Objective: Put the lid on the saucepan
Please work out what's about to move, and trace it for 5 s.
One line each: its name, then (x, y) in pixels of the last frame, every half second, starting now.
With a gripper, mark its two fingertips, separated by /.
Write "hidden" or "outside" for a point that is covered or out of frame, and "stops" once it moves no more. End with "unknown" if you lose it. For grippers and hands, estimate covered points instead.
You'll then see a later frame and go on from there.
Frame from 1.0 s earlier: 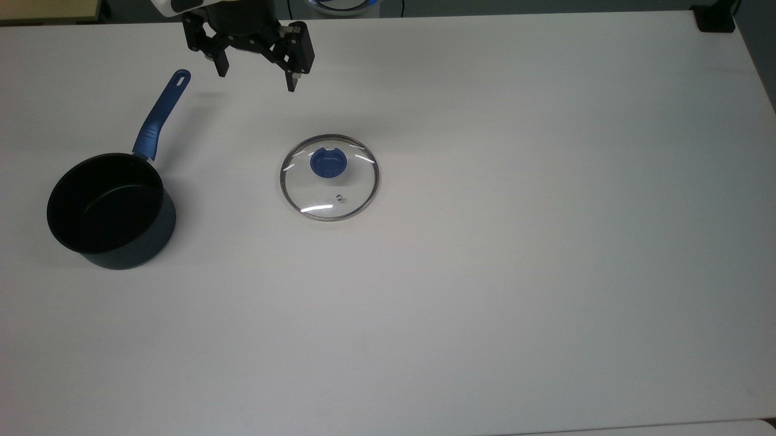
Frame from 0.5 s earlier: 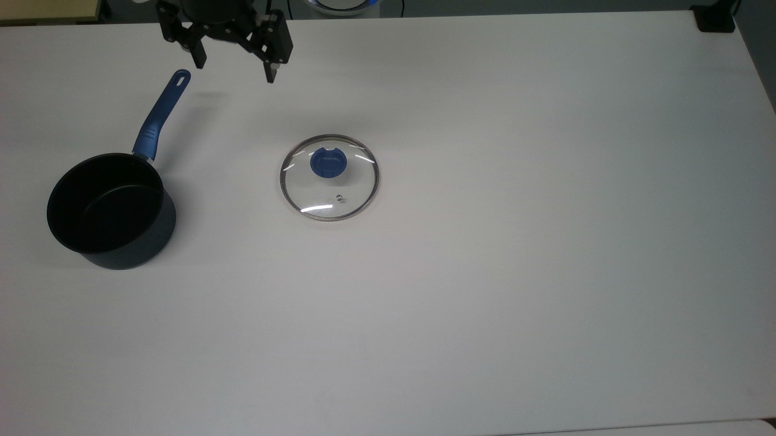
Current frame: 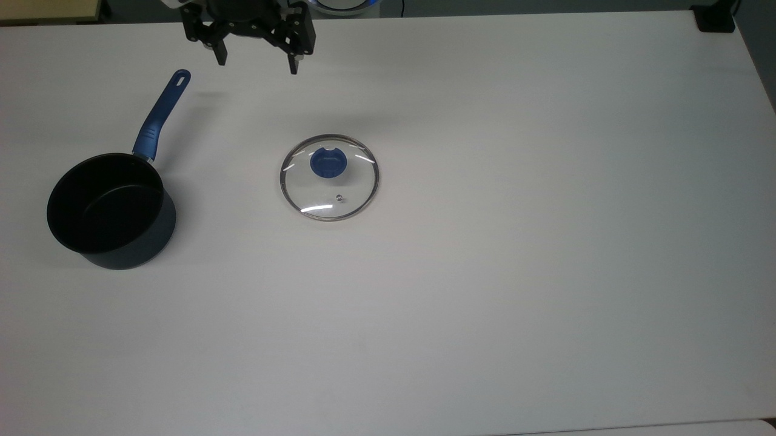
glass lid with blue knob: (330, 177) (330, 177) (330, 177) (330, 177) (330, 177) (329, 177) (325, 171) (294, 144) (226, 142) (178, 173) (132, 201)
gripper: (226, 60)/(291, 68) (252, 88)/(313, 90) (287, 130)/(341, 127) (296, 156)/(348, 154) (304, 166)/(356, 164) (311, 169)/(349, 168) (309, 167)/(345, 166) (279, 129)/(319, 131) (193, 121)/(235, 129) (154, 157)/(194, 167) (106, 183)/(145, 197)

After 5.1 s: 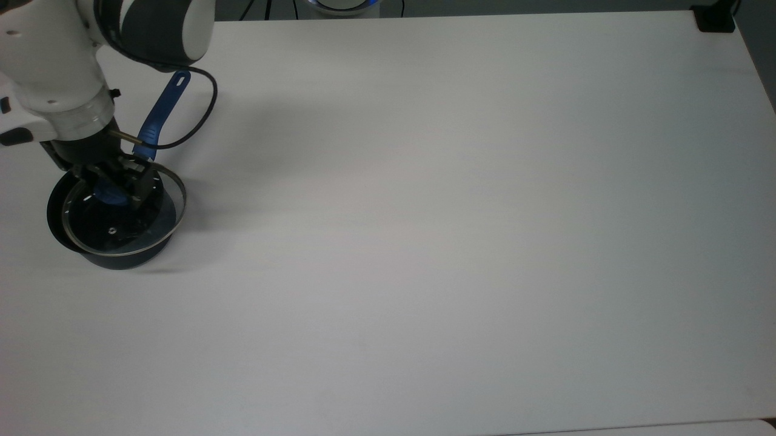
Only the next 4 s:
glass lid with blue knob: (124, 206) (109, 206) (99, 205) (103, 202) (105, 198) (111, 191) stops
dark saucepan with blue handle: (116, 200) (116, 200) (116, 200) (119, 196) (119, 193) (123, 187) stops
gripper: (100, 187)/(138, 202) (85, 189)/(122, 204) (73, 185)/(110, 200) (77, 184)/(111, 198) (78, 182)/(113, 196) (83, 174)/(119, 187) (85, 172)/(122, 185) (87, 164)/(138, 183) (126, 112)/(186, 125)

